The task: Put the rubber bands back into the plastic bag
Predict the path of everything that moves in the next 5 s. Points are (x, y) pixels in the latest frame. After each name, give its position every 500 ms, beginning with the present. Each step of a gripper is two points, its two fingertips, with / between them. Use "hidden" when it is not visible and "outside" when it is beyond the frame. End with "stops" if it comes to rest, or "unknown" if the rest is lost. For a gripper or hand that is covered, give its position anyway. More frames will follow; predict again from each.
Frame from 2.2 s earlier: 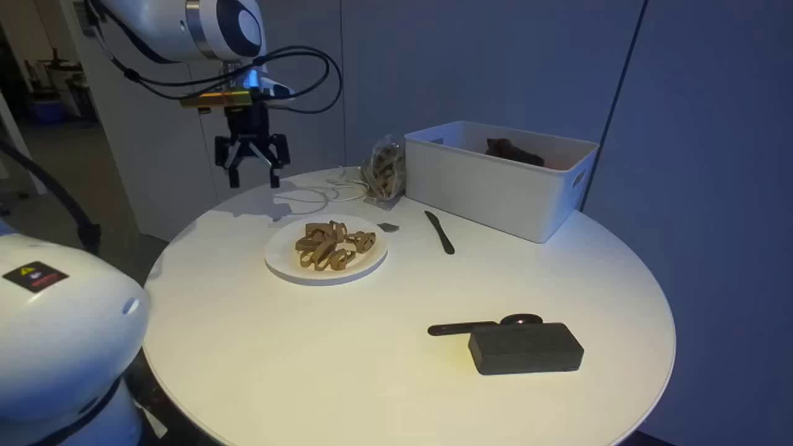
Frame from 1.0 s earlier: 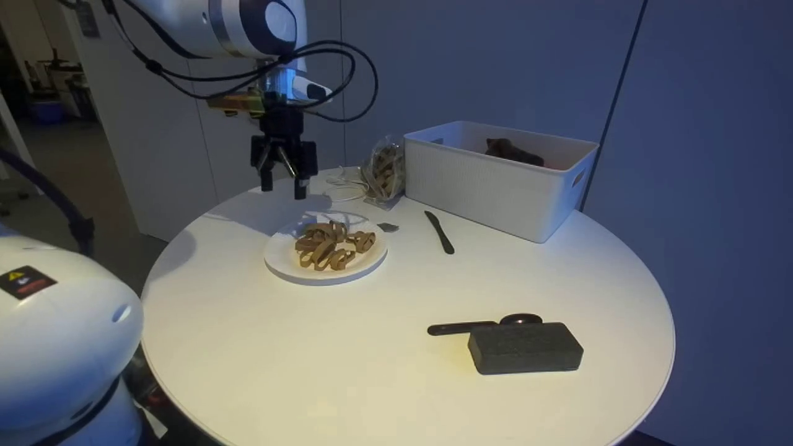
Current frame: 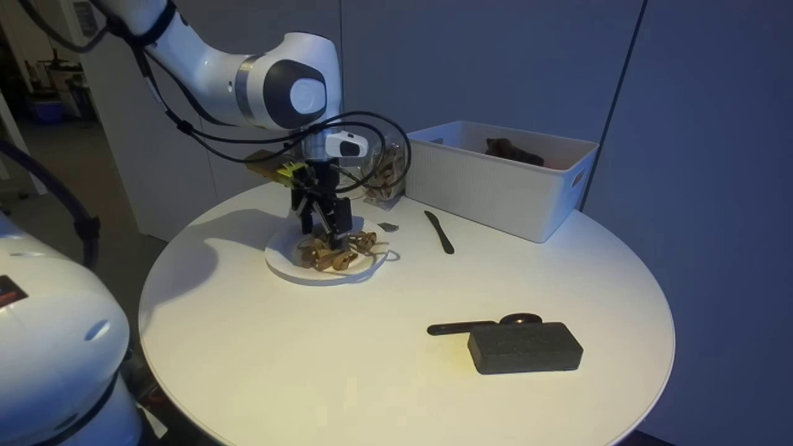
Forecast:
bunch of tan rubber bands: (318, 239) (325, 243) (326, 238) (340, 205) (354, 172) (375, 166) (382, 172) (377, 177) (369, 180) (365, 185) (364, 186)
gripper: (336, 249)/(309, 234) (335, 248)/(321, 240) (326, 240)/(324, 239) (331, 208)/(328, 208) (362, 170)/(359, 171) (375, 163)/(373, 164) (396, 164)/(393, 165) (372, 177)/(365, 177) (375, 162)/(351, 164) (348, 162)/(317, 163) (329, 162)/(299, 164)

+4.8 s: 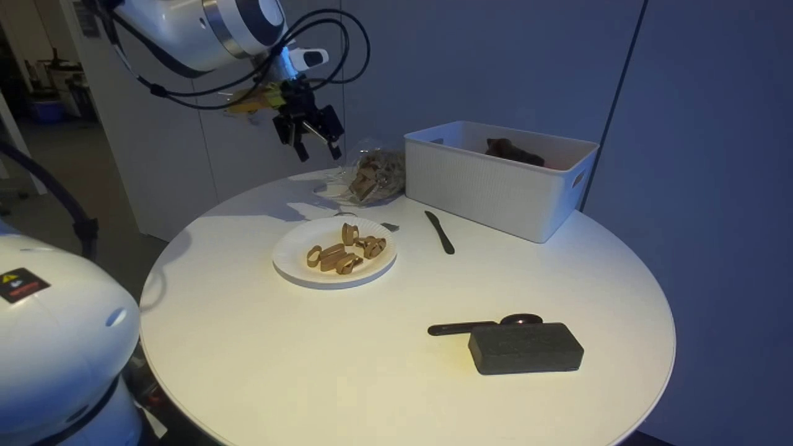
bunch of tan rubber bands: (364, 242) (364, 242) (364, 242) (364, 242) (368, 244) (370, 242) (367, 232) (344, 196) (355, 178) (361, 181) (362, 184)
gripper: (337, 157)/(306, 160) (334, 192)/(307, 189) (366, 234)/(342, 220) (370, 236)/(345, 221) (373, 250)/(352, 236) (370, 243)/(362, 239) (366, 232)/(361, 230) (342, 194)/(337, 194) (360, 168)/(354, 169) (356, 181)/(351, 180) (371, 173)/(365, 174)

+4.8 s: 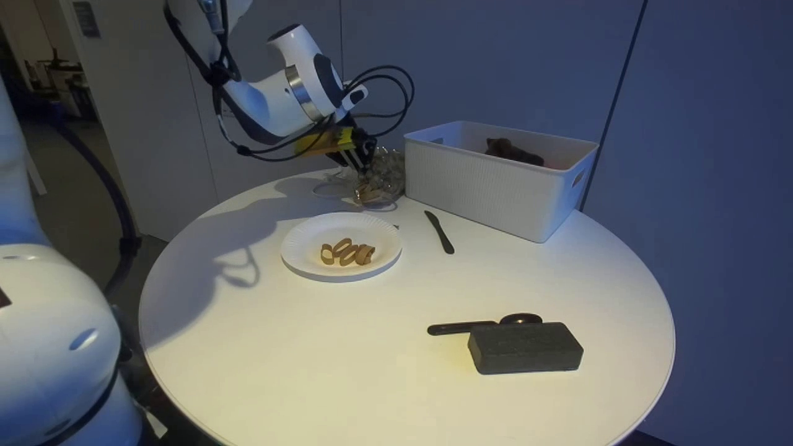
bunch of tan rubber bands: (365, 182) (356, 187) (347, 191) (337, 197) (329, 206) stops
gripper: (368, 174)/(362, 174) (376, 181)/(360, 183) (367, 171)/(338, 174) (349, 151)/(319, 149) (335, 160)/(309, 156) (340, 212)/(321, 201) (360, 242)/(338, 227) (370, 249)/(334, 238) (369, 260)/(325, 255) (366, 260)/(332, 259) (357, 255)/(349, 255)

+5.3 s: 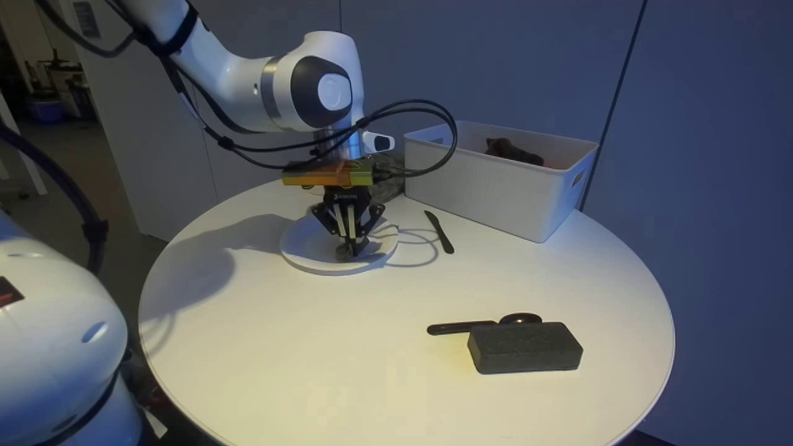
bunch of tan rubber bands: (351, 249) (341, 228) (331, 207) (334, 190) (358, 188) (365, 192) (360, 193) (350, 190) (334, 190) (320, 195) (318, 197)
gripper: (356, 254)/(352, 254) (352, 235)/(349, 235) (342, 209)/(339, 210) (331, 185)/(329, 186) (366, 186)/(364, 187) (372, 184)/(369, 186) (375, 185)/(363, 193) (377, 179)/(349, 191) (354, 175)/(322, 180) (362, 146)/(329, 155) (336, 158)/(303, 164)

